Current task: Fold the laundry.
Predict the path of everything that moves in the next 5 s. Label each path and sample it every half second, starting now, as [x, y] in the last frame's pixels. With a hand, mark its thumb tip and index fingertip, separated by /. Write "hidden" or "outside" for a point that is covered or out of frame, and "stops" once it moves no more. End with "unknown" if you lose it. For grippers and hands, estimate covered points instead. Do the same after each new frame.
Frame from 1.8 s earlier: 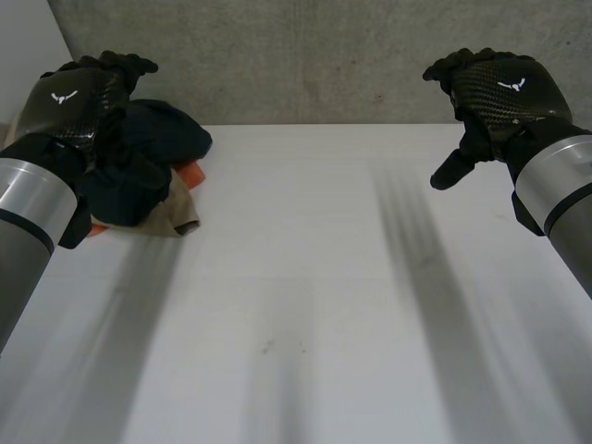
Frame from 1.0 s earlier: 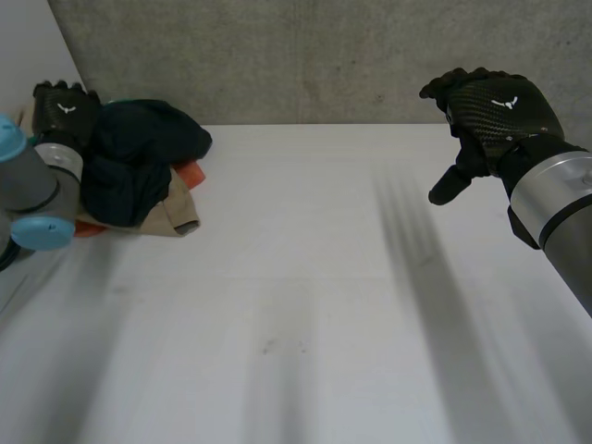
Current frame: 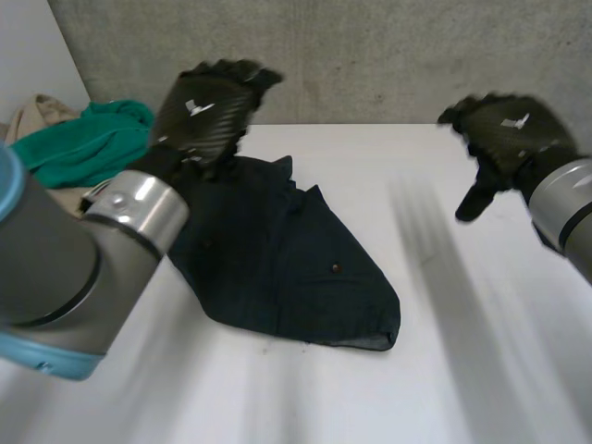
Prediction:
dark navy shorts: [274, 260] [274, 260] [277, 244] [336, 258] [375, 273] [380, 260] [389, 240] [401, 245] [414, 268] [423, 242] [424, 226]
left robot hand: [239, 183]/[280, 77] [185, 263]/[209, 185] [217, 174]/[234, 123] [335, 168]/[374, 95] [296, 223]/[333, 138] [243, 252]/[263, 173] [271, 275]/[279, 193] [267, 267]/[274, 200] [242, 239]/[253, 199] [281, 272]/[294, 220] [290, 256]/[299, 231]
right robot hand: [461, 217]/[440, 120] [404, 329]/[376, 234] [418, 324]/[389, 234] [512, 264]/[496, 176] [453, 319]/[417, 233] [381, 312]/[336, 246] [386, 205]/[359, 169] [417, 172]/[397, 151] [464, 190]/[446, 171] [462, 143]/[444, 128] [453, 134]/[430, 113]

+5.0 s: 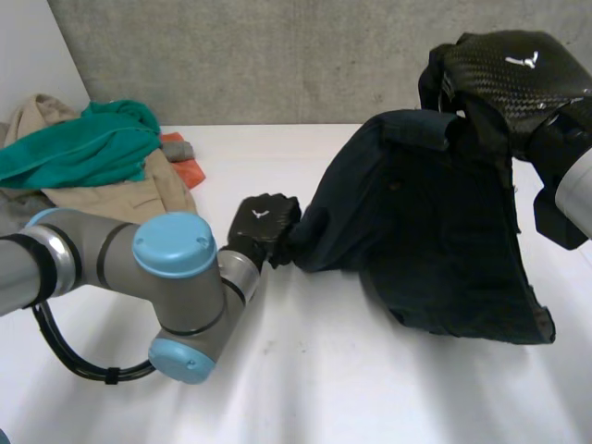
dark navy shorts: [424, 226] [381, 134] [350, 92] [360, 219] [358, 228] [356, 259] [360, 247] [363, 241] [366, 240] [388, 254] [343, 255]
left robot hand: [290, 256]/[299, 231] [247, 145]/[256, 121] [224, 92]/[234, 66] [266, 227]/[280, 195] [251, 214]/[265, 190] [236, 295]/[254, 266] [277, 220]/[293, 187] [293, 189]/[311, 137] [276, 220]/[299, 140] [253, 216]/[276, 123] [232, 172]/[247, 73]
right robot hand: [453, 134]/[430, 113] [476, 80]/[459, 58] [485, 87]/[471, 57] [444, 290]/[423, 235] [439, 317]/[421, 272] [457, 320]/[435, 290] [454, 249]/[437, 213] [454, 238]/[440, 191] [465, 287]/[453, 252] [453, 222]/[429, 185] [326, 264]/[274, 189]

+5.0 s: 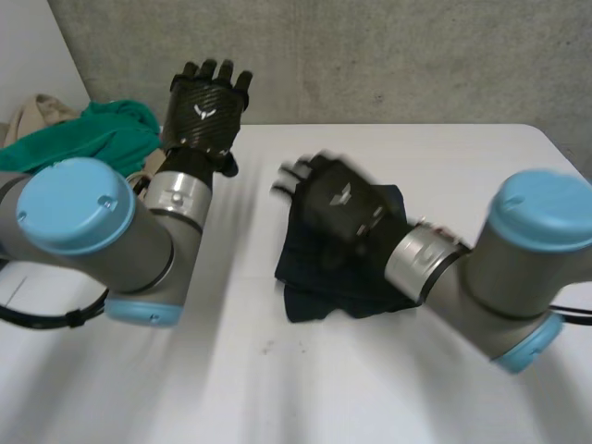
dark navy shorts: [343, 255] [343, 256] [343, 257] [342, 257] [401, 202] [502, 181] [532, 186] stops
left robot hand: [232, 172]/[247, 73] [256, 200]/[283, 106] [280, 228]/[320, 139] [303, 256]/[356, 172] [303, 246]/[357, 160] [300, 251]/[352, 165] [299, 253]/[350, 167] [265, 210]/[305, 121] [157, 171]/[176, 106] [81, 146]/[85, 86] [70, 142]/[73, 89]
right robot hand: [326, 264]/[274, 189] [350, 272]/[308, 206] [374, 280]/[343, 223] [398, 289]/[377, 241] [444, 225]/[438, 190] [547, 207]/[541, 176] outside outside outside [444, 262]/[407, 184] [448, 270]/[412, 192]

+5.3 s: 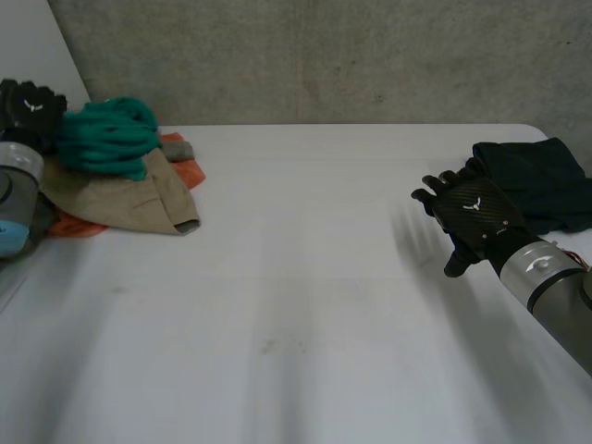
green towel: [93, 139] [244, 223] [336, 276] [339, 282] [339, 282] [339, 282] [339, 282] [343, 280] [350, 277] [342, 273] [335, 254]
left robot hand: [59, 143]/[65, 111] [240, 214]/[269, 142] [311, 246]/[350, 160] [218, 217]/[248, 159] [217, 213]/[246, 153] [216, 215]/[241, 154] [199, 213]/[222, 151] [195, 218]/[218, 156] [200, 226]/[223, 166] [232, 223]/[249, 175] [211, 185]/[225, 157]
right robot hand: [450, 272]/[413, 195] [465, 262]/[434, 184] [449, 294]/[415, 214] [386, 389]/[336, 303] [388, 344]/[352, 292] [371, 333]/[324, 251] [325, 320]/[281, 263] [314, 282]/[278, 242] [326, 227]/[301, 199] [333, 190]/[319, 173] [431, 188]/[419, 166]

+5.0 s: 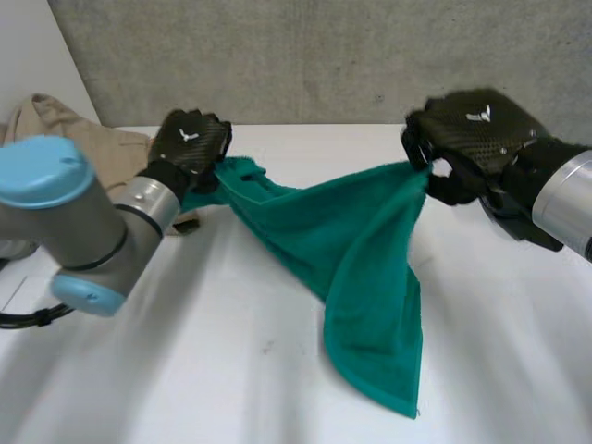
green towel: [335, 254] [333, 125] [328, 159] [324, 194] [320, 213] [319, 209] [356, 264] [324, 23] [316, 222] [320, 224] [323, 225]
left robot hand: [211, 185]/[225, 157] [217, 63]/[225, 42] [224, 100]/[236, 74] [232, 137]/[248, 106] [232, 163]/[250, 129] [222, 174]/[238, 141] [217, 301]/[239, 273] [153, 9]/[162, 0] [211, 270]/[231, 241] [194, 269]/[211, 241] [177, 268]/[190, 241]
right robot hand: [431, 188]/[419, 166] [472, 32]/[460, 7] [432, 134]/[421, 87] [392, 236]/[382, 167] [390, 282]/[383, 217] [444, 246]/[445, 225] [490, 290]/[460, 259] [523, 3]/[512, 0] [461, 259]/[445, 228] [474, 268]/[457, 235] [486, 276]/[469, 242]

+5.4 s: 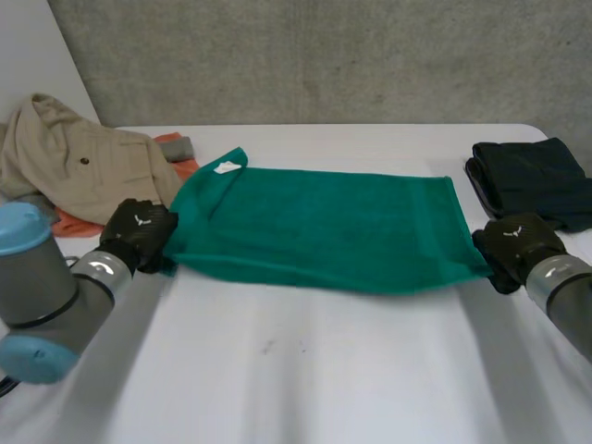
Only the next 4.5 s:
green towel: [326, 227] [357, 244] [409, 154] [380, 198] [384, 204] [386, 208] [388, 211] [386, 220] [382, 231] [381, 233]
left robot hand: [163, 267]/[174, 241] [165, 202]/[177, 178] [142, 44]/[151, 29] [263, 218]/[273, 165] [322, 283]/[346, 236] [311, 254]/[330, 215] [300, 224]/[313, 194] [306, 234]/[322, 202] [322, 270]/[349, 229] [326, 277]/[349, 248]
right robot hand: [497, 283]/[479, 248] [515, 210]/[500, 183] [560, 31]/[548, 18] [516, 121]/[501, 93] [526, 133]/[510, 101] [531, 152]/[514, 121] [535, 170]/[518, 142] [536, 198]/[518, 169] [535, 232]/[516, 201] [534, 241]/[514, 208]

